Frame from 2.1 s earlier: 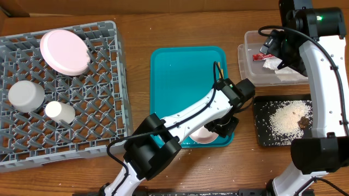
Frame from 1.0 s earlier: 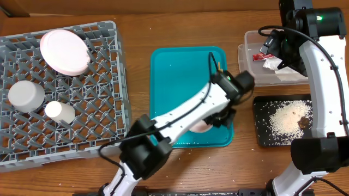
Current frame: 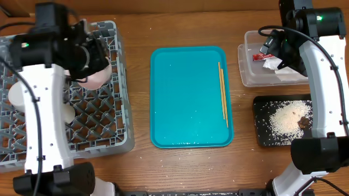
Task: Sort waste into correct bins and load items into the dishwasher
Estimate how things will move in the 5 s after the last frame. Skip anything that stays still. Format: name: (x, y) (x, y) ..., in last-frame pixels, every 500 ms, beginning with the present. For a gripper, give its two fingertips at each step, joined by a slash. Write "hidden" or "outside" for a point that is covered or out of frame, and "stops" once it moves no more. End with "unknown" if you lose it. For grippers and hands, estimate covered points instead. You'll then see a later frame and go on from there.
small pink bowl: (94, 73) (100, 75) (105, 77) (98, 74) (95, 75) (91, 80) (88, 90) (85, 94) (85, 98) stops
robot's left gripper: (106, 63)/(106, 63) (108, 70)/(108, 70) (110, 73)/(110, 73) (105, 72)/(105, 72) (102, 72)/(102, 72) (91, 80)/(91, 79) (78, 96)/(84, 84) (72, 79)/(72, 79) (75, 93)/(76, 93) (84, 99)/(84, 98) (79, 96)/(96, 82)

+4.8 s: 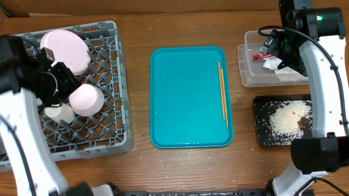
robot's left gripper: (78, 86)/(81, 83) (109, 95)/(129, 86) (152, 100)/(181, 101) (170, 107)/(200, 110) (179, 106)/(206, 111) (201, 96)/(224, 103) (207, 96)/(221, 98) (210, 82)/(220, 83) (217, 79)/(226, 80) (214, 84)/(221, 84) (214, 84)/(222, 83)

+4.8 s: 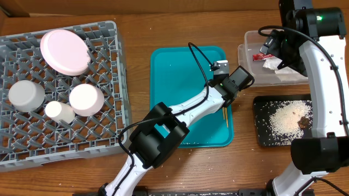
wooden chopstick: (221, 91) (221, 91) (220, 91) (218, 92) (200, 85) (170, 74) (141, 63) (128, 60) (115, 58) hidden hidden
robot's left gripper: (214, 84)/(222, 84) (214, 84)/(222, 83) (214, 87)/(221, 86) (215, 88)/(217, 88) (214, 91)/(214, 91) (200, 90)/(200, 90) (137, 55)/(138, 55) (106, 54)/(106, 54) (110, 54)/(111, 54) (109, 56)/(113, 56) (127, 57)/(131, 55)

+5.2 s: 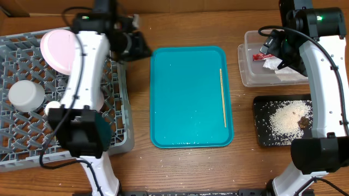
wooden chopstick: (223, 98) (223, 98) (223, 98) (223, 98) (219, 98) (204, 95) (168, 82) (133, 69) (110, 62) (107, 64) (110, 71)
robot's left gripper: (151, 57)/(156, 55) (208, 73)/(218, 72) (224, 85)/(232, 85) (220, 90)/(226, 90) (221, 93)/(221, 93) (204, 84)/(204, 84) (155, 56)/(155, 56) (125, 52)/(125, 52) (107, 55)/(107, 55) (103, 57)/(109, 56) (112, 60)/(130, 56)

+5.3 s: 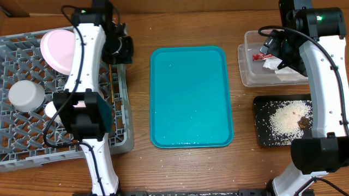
robot's left gripper: (133, 62)/(133, 62) (149, 85)/(149, 85) (144, 97)/(144, 97) (139, 99)/(139, 99) (142, 93)/(142, 93) (142, 100)/(142, 100) (130, 109)/(130, 109) (129, 117)/(130, 117) (121, 114)/(121, 114) (117, 113)/(117, 113) (133, 103)/(133, 103)

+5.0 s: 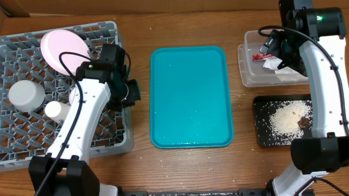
robot's left gripper: (133, 103)/(133, 103) (131, 118)/(131, 118) (122, 124)/(122, 124) (122, 122)/(122, 122) (129, 96)/(129, 96) (107, 91)/(137, 82) (62, 97)/(91, 78) (30, 136)/(45, 102) stops
robot's right gripper: (271, 54)/(301, 69) (271, 54)/(301, 69) (271, 54)/(301, 69) (271, 54)/(301, 69) (271, 54)/(301, 69) (271, 54)/(301, 69) (271, 54)/(301, 69) (271, 54)/(301, 69) (271, 54)/(301, 69) (238, 49)/(261, 68) (229, 45)/(250, 65)

